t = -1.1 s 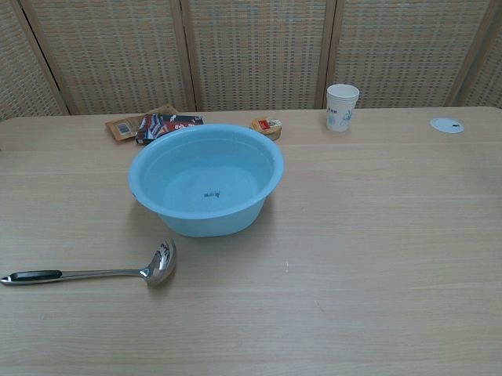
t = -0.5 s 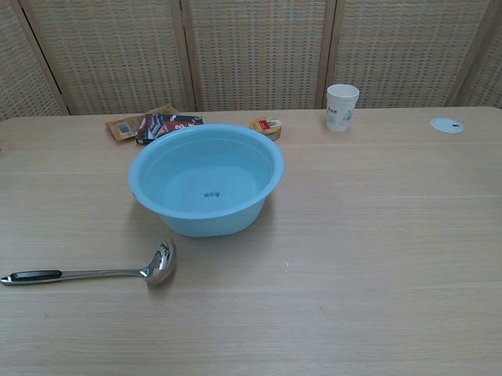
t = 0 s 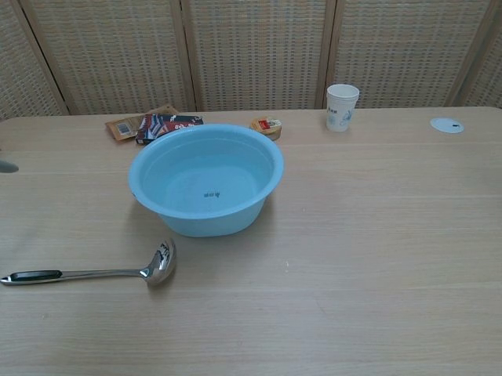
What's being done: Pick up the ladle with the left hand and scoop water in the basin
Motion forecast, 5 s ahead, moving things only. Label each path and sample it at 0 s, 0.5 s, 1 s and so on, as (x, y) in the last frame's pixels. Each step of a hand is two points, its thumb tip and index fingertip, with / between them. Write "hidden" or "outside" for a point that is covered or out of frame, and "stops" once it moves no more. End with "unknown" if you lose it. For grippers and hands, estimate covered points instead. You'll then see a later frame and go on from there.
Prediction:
steel ladle with black handle: (97, 271) (97, 271) (97, 271) (97, 271) (97, 271) (98, 271) (100, 266) (100, 250) (109, 205) (133, 153) (169, 128)
left robot hand: (0, 219)/(17, 168) (12, 281)/(35, 243) (31, 278)/(47, 256) (40, 280)/(49, 266) (45, 282)/(54, 269) (50, 283)/(57, 270) (46, 270)/(53, 257) (34, 244)/(42, 230) (42, 194)/(50, 180) (68, 137)/(77, 125) (109, 106)/(117, 99)

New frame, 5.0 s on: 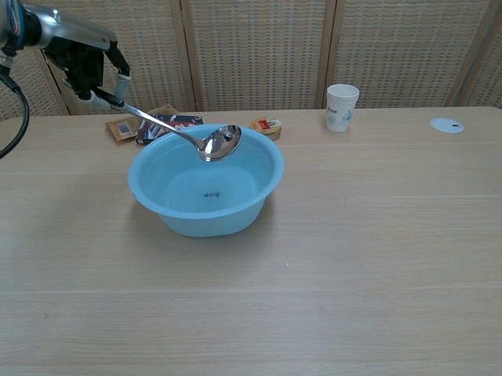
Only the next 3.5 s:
steel ladle with black handle: (169, 128) (176, 168) (176, 175) (180, 176) (180, 158) (181, 136) (173, 117) (168, 108)
left robot hand: (109, 106)/(117, 99) (127, 139)/(134, 133) (131, 149)/(139, 142) (139, 148)/(147, 141) (136, 131)/(145, 125) (134, 110)/(141, 104) (123, 88)/(131, 82) (115, 78)/(123, 72)

